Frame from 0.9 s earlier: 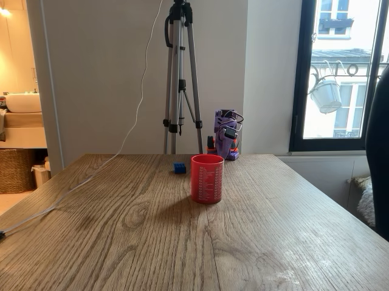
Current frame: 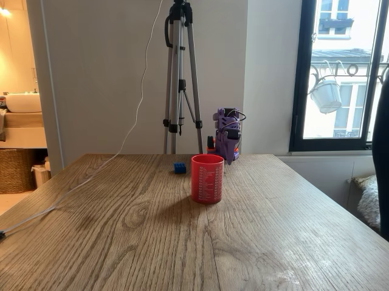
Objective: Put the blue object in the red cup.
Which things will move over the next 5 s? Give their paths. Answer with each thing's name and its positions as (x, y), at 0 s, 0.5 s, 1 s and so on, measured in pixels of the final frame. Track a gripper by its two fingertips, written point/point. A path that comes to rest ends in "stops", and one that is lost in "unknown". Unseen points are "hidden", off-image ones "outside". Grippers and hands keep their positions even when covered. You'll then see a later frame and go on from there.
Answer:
blue block: (180, 168) (180, 168) (180, 168) (180, 168) (180, 168) (180, 168) (180, 168) (180, 168) (180, 168) (181, 168) (191, 156)
purple gripper: (229, 164)/(230, 163) (213, 160)/(215, 159) (197, 156)/(199, 156) (181, 152)/(184, 152) (172, 153)/(186, 155) (164, 155)/(188, 159) (165, 160)/(191, 163) (167, 166)/(195, 168) (170, 169)/(193, 170) (174, 171)/(188, 170) (187, 158)/(196, 158)

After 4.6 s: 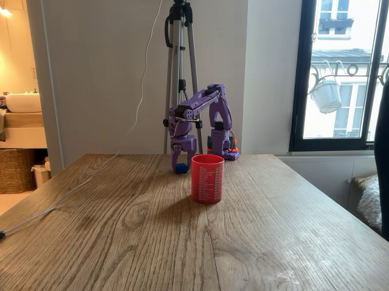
blue block: (181, 168) (193, 153) (205, 137) (214, 127) (210, 136) (207, 145) hidden hidden hidden hidden hidden
purple gripper: (174, 171)/(187, 170) (190, 155)/(199, 155) (205, 138)/(210, 139) (216, 127)/(219, 129) (213, 136)/(215, 138) (210, 145)/(212, 147) (209, 147)/(212, 149) (209, 149)/(212, 150) (212, 131)/(216, 140) (219, 126)/(223, 138) (229, 161)/(231, 160)

